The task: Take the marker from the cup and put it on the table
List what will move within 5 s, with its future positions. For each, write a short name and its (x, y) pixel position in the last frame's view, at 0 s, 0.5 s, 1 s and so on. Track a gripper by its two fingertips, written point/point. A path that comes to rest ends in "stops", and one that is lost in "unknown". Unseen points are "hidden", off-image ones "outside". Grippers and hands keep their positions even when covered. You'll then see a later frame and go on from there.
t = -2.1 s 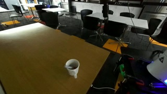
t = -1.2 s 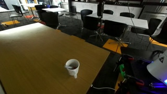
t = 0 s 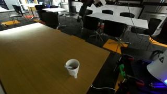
gripper: (78, 20)/(78, 22) (74, 23)/(78, 22) (73, 23)/(77, 23) (68, 23)/(76, 23) (68, 30)/(78, 32) (68, 39)/(78, 43) (69, 48)/(80, 52) (69, 49)/(80, 54) (67, 56)/(77, 62) (67, 59)/(75, 67) (67, 62)/(75, 69)

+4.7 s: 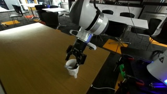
white marker with orange cap: (70, 68) (70, 68) (70, 68) (70, 68) (70, 68) (70, 67) (69, 64) (70, 60) (73, 53) (76, 46) (75, 43)
gripper: (67, 60)/(75, 68) (67, 63)/(74, 70) (66, 63)/(73, 70) (65, 64)/(71, 71) (65, 68)/(67, 70) (65, 68)/(67, 70) (63, 64)/(65, 66) (65, 59)/(67, 62) (68, 52)/(70, 55) (70, 45)/(72, 47) (69, 41)/(71, 43)

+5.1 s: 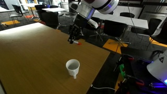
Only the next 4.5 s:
white marker with orange cap: (75, 42) (73, 37) (71, 32) (64, 35) (62, 42) (60, 46) (59, 51) (59, 54) (58, 56) (57, 57)
gripper: (69, 41)/(71, 43) (69, 39)/(71, 41) (65, 31)/(67, 33) (58, 35)/(60, 37) (55, 43)/(57, 45) (54, 48)/(56, 49) (54, 53)/(55, 54) (53, 56)/(55, 58) (50, 53)/(55, 57) (45, 41)/(52, 47)

